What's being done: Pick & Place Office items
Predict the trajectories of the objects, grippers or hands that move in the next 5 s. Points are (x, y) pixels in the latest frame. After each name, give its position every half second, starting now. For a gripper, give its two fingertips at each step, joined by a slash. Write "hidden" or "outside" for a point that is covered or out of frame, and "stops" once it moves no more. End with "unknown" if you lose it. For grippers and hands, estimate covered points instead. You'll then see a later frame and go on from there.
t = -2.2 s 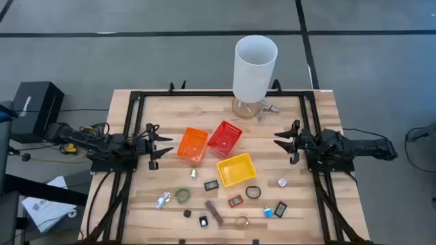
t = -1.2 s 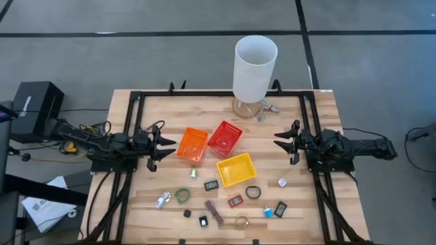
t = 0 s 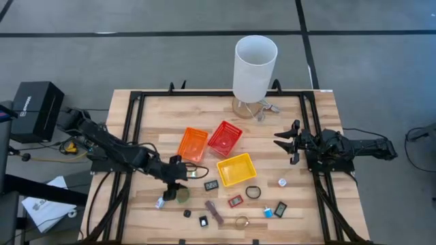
green and white plug adapter: (193, 174) (193, 174) (193, 174) (193, 174) (193, 174) hidden hidden hidden (195, 164) (194, 150) (195, 138)
robot's left gripper: (187, 181)/(187, 187) (197, 177)/(196, 183) (199, 170)/(200, 176) (190, 166)/(194, 173) (188, 168)/(194, 175) (190, 166)/(197, 172) (192, 167)/(199, 172) (192, 168)/(197, 172) (194, 167)/(197, 171) (196, 143)/(199, 148) (193, 134)/(197, 138)

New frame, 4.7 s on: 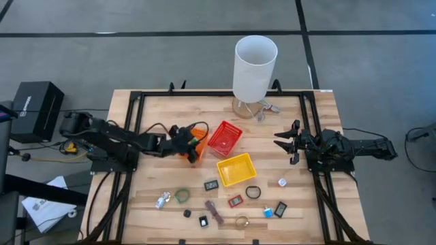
black digital display: (211, 185) (211, 185) (211, 185) (211, 185) (211, 185) (211, 185) (211, 185) (211, 185) (212, 184) (214, 176) (217, 160)
robot's left gripper: (195, 137)/(199, 142) (193, 135)/(197, 140) (194, 133)/(199, 139) (198, 141)/(202, 147) (203, 158)/(205, 165) (219, 176)/(220, 186) (213, 178)/(214, 188) (211, 179)/(212, 190) (211, 180)/(212, 187) (216, 164)/(217, 171) (217, 133)/(219, 140)

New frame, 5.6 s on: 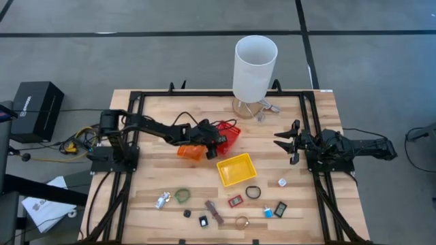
robot's left gripper: (219, 136)/(221, 143) (220, 134)/(222, 142) (222, 131)/(224, 138) (211, 147)/(211, 155) (206, 150)/(206, 157) stops
robot's right gripper: (273, 141)/(274, 135) (273, 141)/(274, 135) (274, 141)/(274, 135) (277, 136)/(277, 131) (283, 127)/(284, 121) (278, 151)/(276, 144) (259, 179)/(258, 173) (260, 190)/(260, 184) (261, 188)/(261, 182) (257, 193)/(255, 187) (256, 194)/(252, 188)

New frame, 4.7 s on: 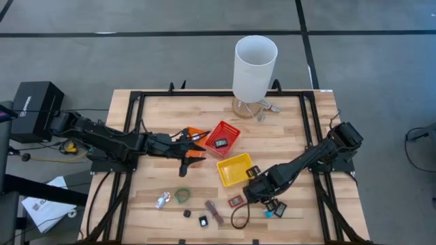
robot's right gripper: (258, 195)/(255, 189) (254, 194)/(249, 188) (255, 194)/(246, 187) (254, 194)/(247, 189) (253, 192)/(248, 189) (252, 192)/(248, 189) (252, 191)/(249, 190) (246, 187)/(243, 185) (239, 165)/(238, 162) (238, 166)/(236, 158) (255, 165)/(253, 157)

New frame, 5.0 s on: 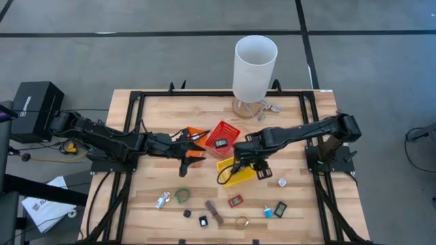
small black cube adapter: (187, 213) (187, 213) (187, 213) (187, 213) (187, 213) (188, 213) (192, 194) (196, 164) (192, 156) (188, 148) (188, 148)
robot's left gripper: (206, 150)/(206, 158) (205, 159)/(204, 166) (202, 191)/(200, 199) (195, 209)/(190, 221) (191, 208)/(187, 220) (191, 210)/(188, 219) (196, 201)/(193, 207) (199, 148)/(199, 154) (191, 145)/(192, 150) stops
robot's right gripper: (255, 165)/(252, 157) (258, 170)/(256, 161) (249, 173)/(246, 164) (244, 163)/(243, 154) (242, 163)/(240, 154) (232, 159)/(232, 151) stops

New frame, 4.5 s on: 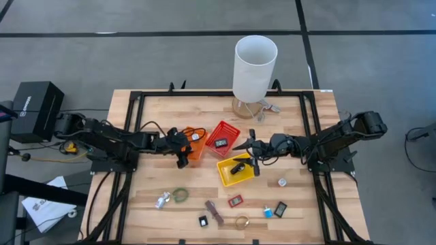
robot's right gripper: (233, 159)/(232, 150) (232, 161)/(230, 152) (239, 192)/(234, 181) (237, 209)/(233, 198) (235, 208)/(231, 197) (242, 206)/(237, 196) (238, 207)/(234, 197) (239, 204)/(236, 199) (238, 170)/(235, 164) (229, 139)/(227, 133) (227, 137)/(225, 129)

